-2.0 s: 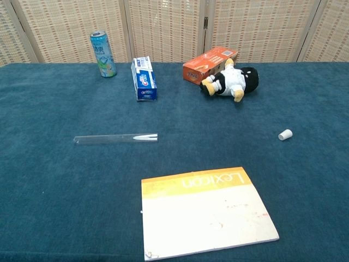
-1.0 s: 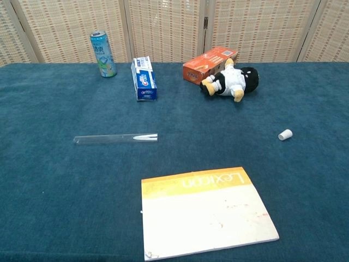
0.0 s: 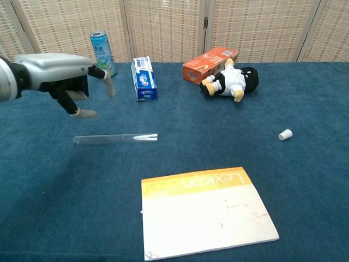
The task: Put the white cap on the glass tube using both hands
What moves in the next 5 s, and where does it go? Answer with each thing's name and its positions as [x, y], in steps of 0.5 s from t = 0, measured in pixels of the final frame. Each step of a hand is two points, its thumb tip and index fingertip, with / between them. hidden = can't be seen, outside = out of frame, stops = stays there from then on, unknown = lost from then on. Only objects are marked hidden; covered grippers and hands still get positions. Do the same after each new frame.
clear glass tube: [116, 139] [116, 139] [116, 139] [117, 140] [119, 142] [119, 143] [117, 137] [102, 121] [89, 108] [85, 106] [85, 110]
left robot hand: [96, 114]/[112, 97] [115, 134]/[124, 121] [125, 141]/[132, 129] [130, 145]/[135, 135] [130, 148]/[135, 138] [130, 150]/[133, 140] [128, 143]/[130, 133] [111, 124]/[114, 114] [96, 111]/[99, 100] [92, 110]/[96, 99] [92, 114]/[95, 103]
right robot hand: outside outside outside outside outside outside outside outside outside [332, 114]/[306, 126] [313, 120]/[291, 130]

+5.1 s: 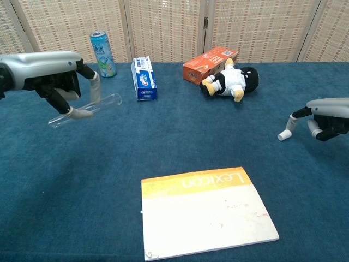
clear glass tube: [85, 111] [86, 112] [83, 111] [82, 113] [81, 115] [82, 120] [82, 124] [81, 125] [81, 127] [80, 127] [83, 122]
small white cap: [285, 135] [278, 138] [278, 138] [278, 138] [278, 138] [278, 138] [278, 138] [278, 138] [277, 138] [277, 137] [278, 131]
left robot hand: [92, 115]/[95, 104] [93, 116]/[96, 105] [90, 115]/[93, 104] [89, 116]/[92, 105] [87, 119]/[91, 108] [89, 125]/[93, 113] [88, 128]/[92, 117] [88, 129]/[92, 118] [88, 131]/[91, 120] [87, 131]/[91, 120] [89, 126]/[92, 115]
right robot hand: [310, 121]/[288, 131] [304, 121]/[280, 133] [308, 107]/[286, 108] [305, 110]/[289, 96] [298, 118]/[292, 109] [292, 133]/[286, 120] [283, 140]/[271, 123] [281, 140]/[271, 128] [280, 141]/[272, 133] [278, 139]/[272, 132] [279, 132]/[274, 126]

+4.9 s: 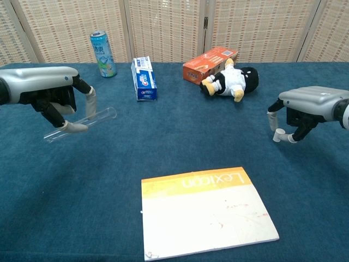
clear glass tube: [81, 125] [98, 108] [127, 98] [144, 95] [152, 95] [154, 97] [155, 99] [154, 102] [145, 102] [118, 106] [118, 117]
small white cap: [279, 135] [269, 97] [227, 44] [191, 39] [187, 43] [185, 45] [186, 48] [183, 55] [185, 66] [159, 93] [158, 120]
left robot hand: [87, 128]/[91, 118] [104, 110]/[107, 100] [132, 98]/[134, 90] [150, 93]/[151, 86] [158, 91]/[159, 85] [161, 93]/[161, 87] [161, 94]/[162, 88] [162, 94]/[163, 88] [158, 97]/[159, 90] [130, 108]/[133, 99] [128, 120]/[133, 111]
right robot hand: [279, 136]/[274, 130] [270, 98]/[264, 91] [230, 44]/[224, 36] [195, 38]/[188, 30] [190, 42]/[183, 34] [188, 45]/[182, 37] [189, 47]/[182, 40] [184, 55]/[178, 47] [192, 58]/[193, 48] [245, 46]/[232, 20] [289, 52]/[275, 26]

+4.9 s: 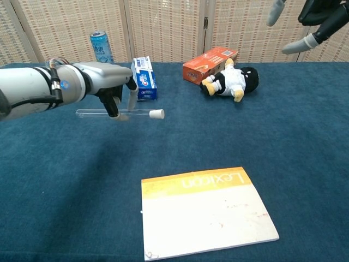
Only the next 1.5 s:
clear glass tube: [115, 114] [124, 127] stops
small white cap: [157, 114] [161, 135] stops
left robot hand: [127, 118]/[130, 109] [131, 124]/[139, 114] [110, 99]/[123, 80] outside
right robot hand: [284, 51]/[270, 25] [303, 55]/[290, 30] [348, 68]/[336, 44] outside

